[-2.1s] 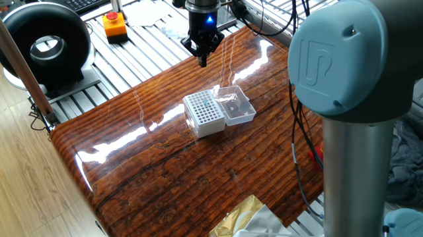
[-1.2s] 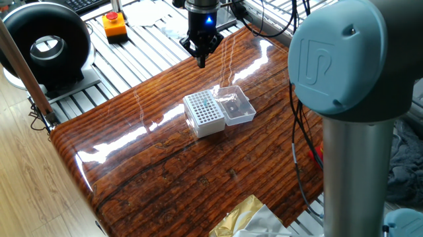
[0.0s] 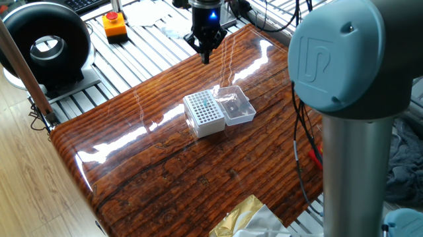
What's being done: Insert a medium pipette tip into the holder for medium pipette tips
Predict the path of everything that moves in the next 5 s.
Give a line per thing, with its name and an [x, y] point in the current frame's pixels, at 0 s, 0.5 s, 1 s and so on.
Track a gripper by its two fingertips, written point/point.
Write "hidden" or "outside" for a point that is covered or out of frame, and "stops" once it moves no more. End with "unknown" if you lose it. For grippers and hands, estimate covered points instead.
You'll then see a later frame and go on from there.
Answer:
gripper: [205, 62]/[206, 62] [200, 58]/[200, 58] [202, 53]/[203, 53] [203, 48]/[203, 47] [196, 52]/[197, 52] [192, 57]/[192, 57] [196, 61]/[196, 61] [205, 65]/[206, 65] [207, 67]/[208, 67] stops

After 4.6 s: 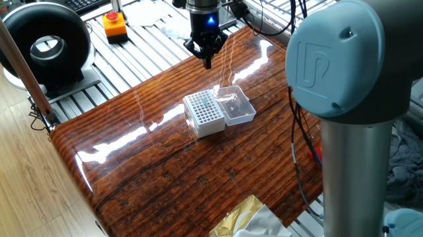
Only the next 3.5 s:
gripper: [208, 67]/[208, 67] [206, 68]/[206, 68] [204, 69]/[205, 69] [205, 69]/[205, 69] [203, 69]/[204, 69] [204, 62]/[205, 62] [205, 56]/[205, 56] [203, 56]/[203, 56]

